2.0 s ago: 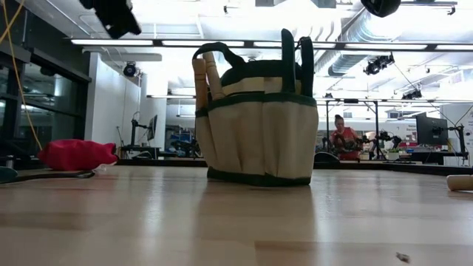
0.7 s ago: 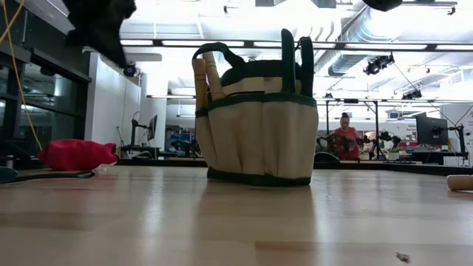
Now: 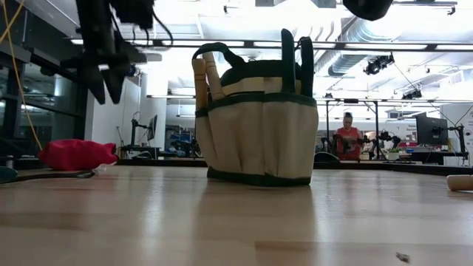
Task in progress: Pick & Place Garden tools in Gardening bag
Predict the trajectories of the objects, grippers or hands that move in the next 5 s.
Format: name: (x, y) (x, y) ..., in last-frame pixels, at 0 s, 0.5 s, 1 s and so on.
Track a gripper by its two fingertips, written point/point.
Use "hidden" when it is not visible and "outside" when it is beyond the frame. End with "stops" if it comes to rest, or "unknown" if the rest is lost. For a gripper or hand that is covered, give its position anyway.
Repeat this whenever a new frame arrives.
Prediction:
red gardening glove: (78, 154) (78, 154) (78, 154) (76, 155) (76, 156) (84, 153) (117, 125) (165, 64) (218, 26) (256, 32) (261, 58)
robot's left gripper: (107, 89)/(120, 90) (95, 114)/(112, 118) (90, 121)/(106, 126) (85, 130)/(100, 136) (92, 135)/(94, 136) (100, 132)/(100, 132) (121, 101)/(121, 101) (169, 36)/(169, 36) outside (259, 1)/(259, 1) (245, 50)/(245, 50)

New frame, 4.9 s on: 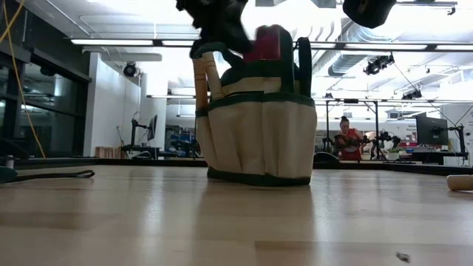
red gardening glove: (265, 58) (248, 61) (241, 58) (251, 41) (258, 28) (257, 30) (251, 40) (251, 40) hidden hidden hidden
beige and green gardening bag: (257, 122) (254, 122) (247, 120) (236, 116) (225, 113) stops
robot's left gripper: (253, 43)/(253, 43) (233, 54)/(233, 54) (225, 43)/(225, 43) (234, 12)/(234, 12) (236, 6)/(236, 6) (234, 12)/(240, 6) (213, 26)/(235, 4) outside outside outside outside
robot's right gripper: outside outside outside outside outside outside outside outside outside outside/(317, 0) outside/(317, 0)

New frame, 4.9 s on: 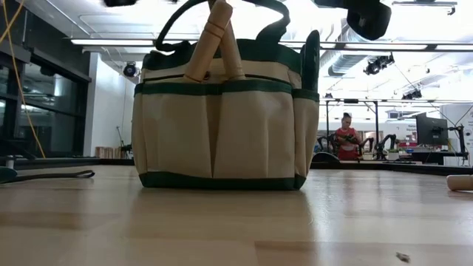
robot's left gripper: outside (106, 28)/(106, 28) (59, 91)/(69, 90) (41, 133)/(55, 132) (61, 135)/(72, 134) (65, 135)/(77, 134) (66, 135)/(81, 132) (65, 135)/(83, 134) (82, 147)/(98, 146) (88, 147)/(104, 146) (72, 158)/(87, 157)
robot's right gripper: outside/(317, 0) outside/(317, 1) outside outside/(307, 8) outside outside/(355, 19) outside/(356, 22) stops

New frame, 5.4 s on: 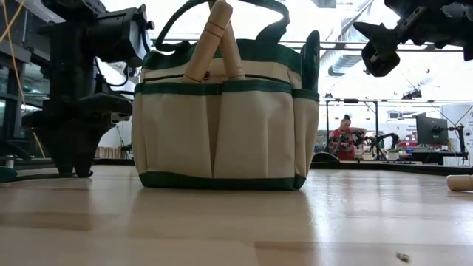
green-handled pruning shears: (6, 174) (6, 174) (6, 174) (6, 174) (6, 174) (10, 175) (24, 160) (53, 128) (77, 111) (88, 106) (109, 91)
robot's left gripper: (72, 159)/(87, 159) (81, 160)/(90, 159) (67, 175)/(74, 177) (71, 176)/(72, 176) (77, 166)/(78, 166) (90, 134)/(90, 134) (123, 68)/(123, 68) (142, 8)/(142, 8) outside outside outside
robot's right gripper: outside/(355, 23) outside/(355, 23) outside/(355, 26) outside/(356, 25) outside/(356, 25) outside/(355, 26) outside/(356, 26) (378, 1)/(356, 31) stops

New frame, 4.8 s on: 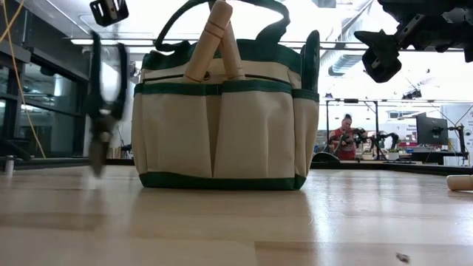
green-handled pruning shears: (105, 102) (116, 75) (128, 48) (139, 21) (150, 36) (150, 35) (162, 27) (156, 31) (151, 36) (146, 47) (140, 58)

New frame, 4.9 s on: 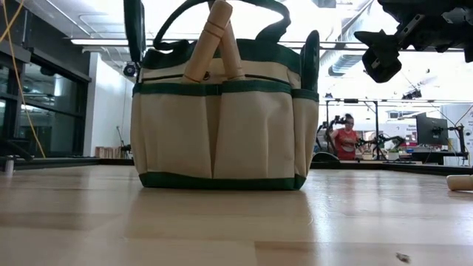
green-handled pruning shears: (140, 56) (140, 65) (143, 72) (145, 78) (143, 78) (143, 78) (144, 79) stops
robot's left gripper: outside outside outside outside outside outside (176, 29)/(176, 29) (173, 20)/(173, 19) (166, 2)/(165, 1) outside outside

